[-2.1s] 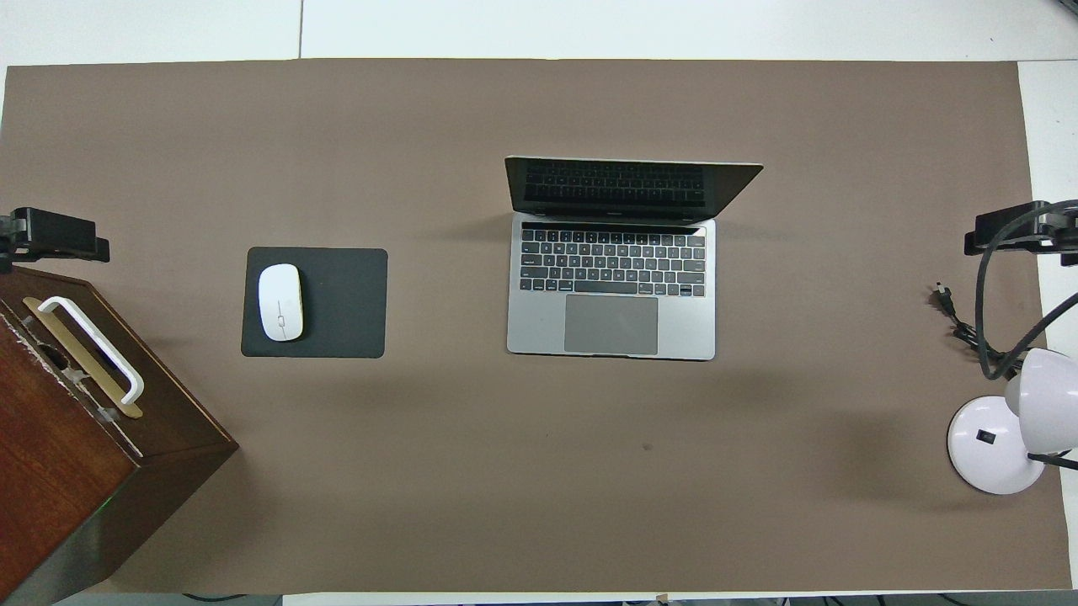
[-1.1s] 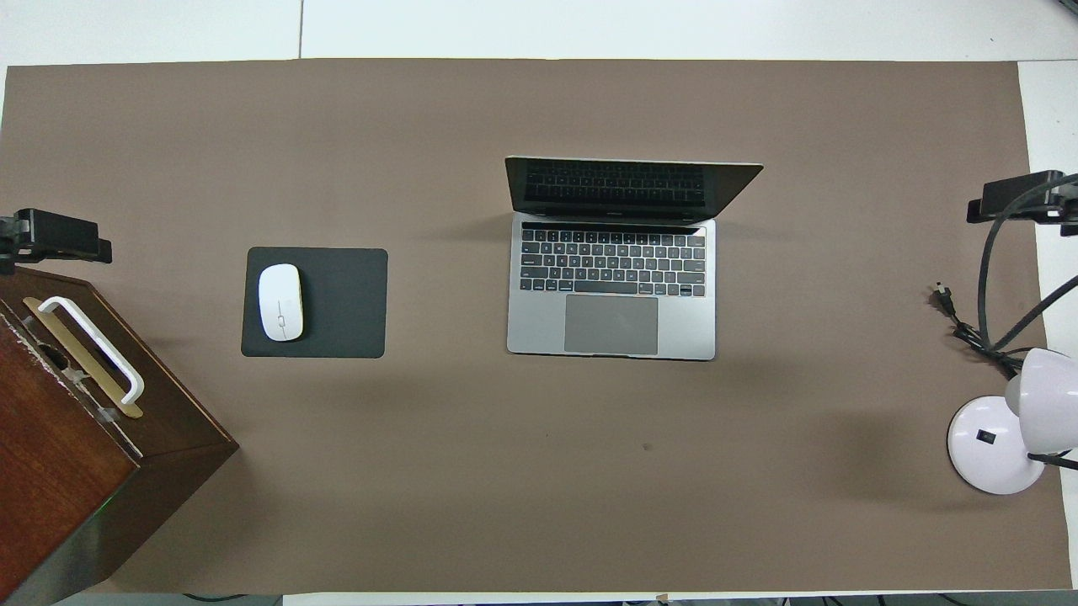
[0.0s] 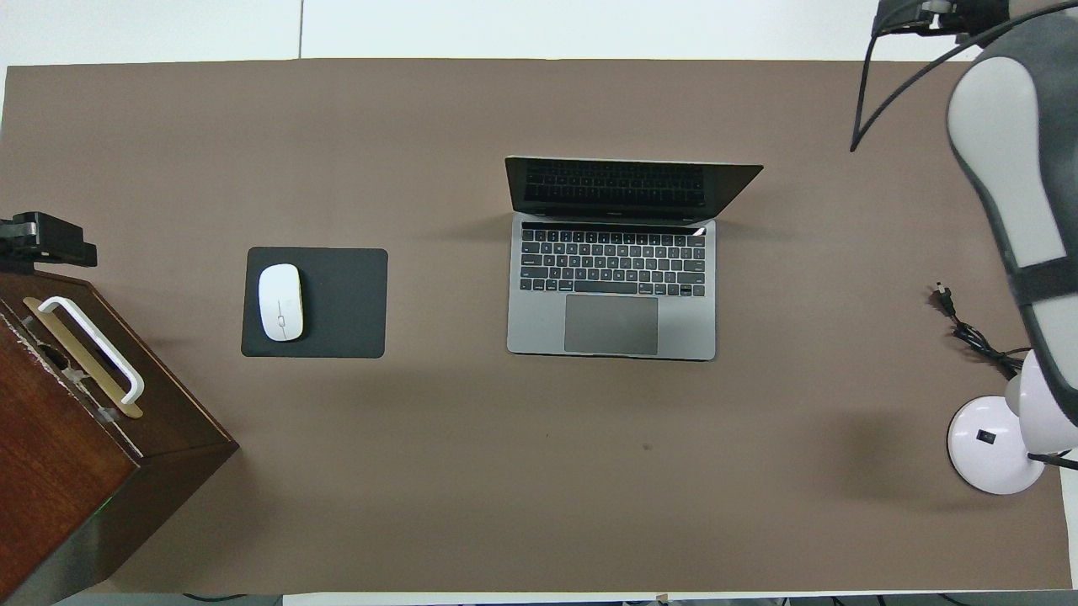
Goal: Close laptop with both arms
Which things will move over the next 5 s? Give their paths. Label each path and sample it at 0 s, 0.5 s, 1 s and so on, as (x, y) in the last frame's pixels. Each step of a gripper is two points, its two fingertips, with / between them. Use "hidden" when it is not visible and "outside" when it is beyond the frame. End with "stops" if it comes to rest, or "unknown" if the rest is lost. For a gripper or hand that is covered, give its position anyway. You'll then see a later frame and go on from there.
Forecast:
robot's left gripper: (85, 254)/(22, 262) (52, 252)/(51, 252) (172, 234)/(171, 234) (309, 246)/(308, 246) (402, 272)/(401, 272) (469, 300)/(469, 300) (490, 297)/(489, 297) (503, 290)/(503, 290) (517, 301)/(517, 301) (514, 320)/(514, 319) (519, 323)/(518, 323)
robot's right gripper: (959, 29)/(880, 24) (822, 19)/(754, 24) (705, 42)/(686, 43) (659, 66)/(659, 66) (647, 104)/(646, 104) (645, 139)/(644, 139) (643, 146)/(642, 146) (646, 152)/(645, 152) (648, 163)/(648, 163) (654, 170)/(653, 170) (657, 186)/(657, 186)

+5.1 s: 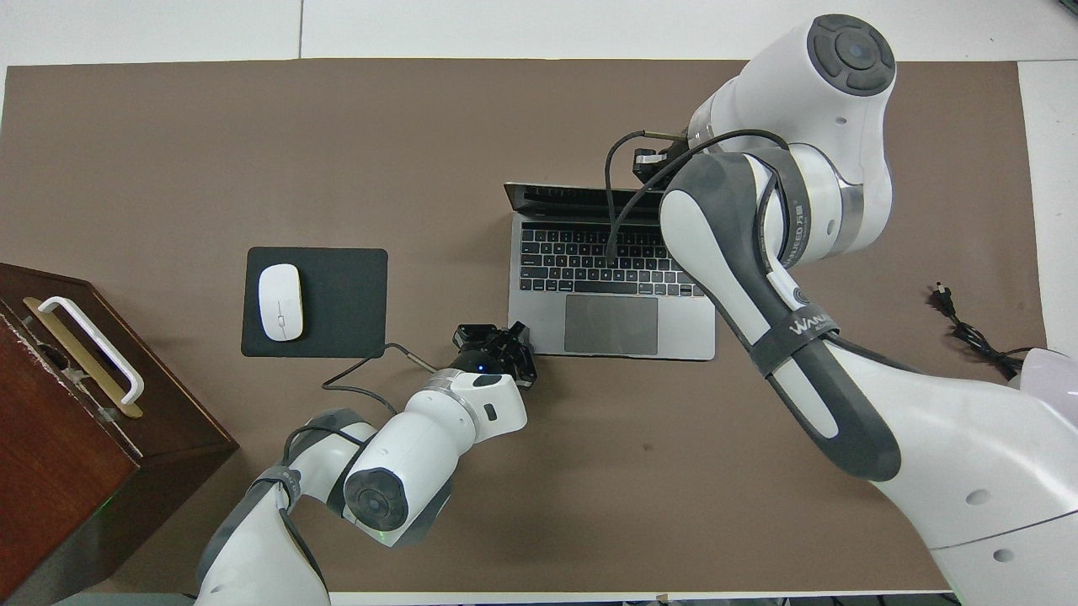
robot's left gripper: (520, 324)/(519, 324) (520, 325)/(520, 324) (519, 326)/(519, 326) (519, 328)/(518, 327) (519, 328)/(518, 328) (519, 329)/(518, 328) (519, 329)/(518, 328) (518, 329)/(518, 328) (518, 329)/(517, 329) (497, 344)/(496, 344) (437, 354)/(437, 353)
robot's right gripper: (657, 189)/(657, 189) (655, 207)/(654, 207) (650, 231)/(650, 231) (646, 255)/(646, 255) (647, 266)/(646, 265) (642, 272)/(642, 272) (638, 272)/(638, 272) (667, 248)/(666, 248) (771, 205)/(770, 204) (901, 190)/(897, 190) (993, 207)/(949, 203)

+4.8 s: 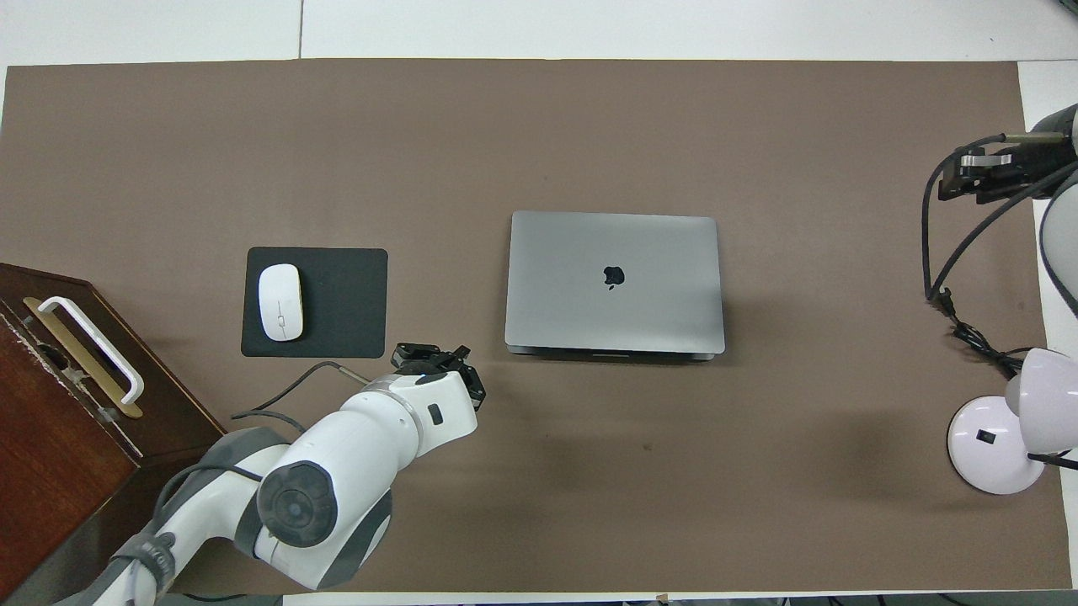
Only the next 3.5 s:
robot's left gripper: (464, 350)/(463, 349) (396, 342)/(396, 342) (341, 332)/(309, 321) (256, 305)/(175, 293) (162, 285)/(77, 286) (98, 242)/(7, 249) (112, 236)/(22, 241) (122, 243)/(33, 248)
robot's right gripper: (980, 192)/(944, 189) (1013, 223)/(951, 217) (1067, 218)/(972, 211) outside/(989, 227) outside/(1003, 248) outside/(1000, 254) stops

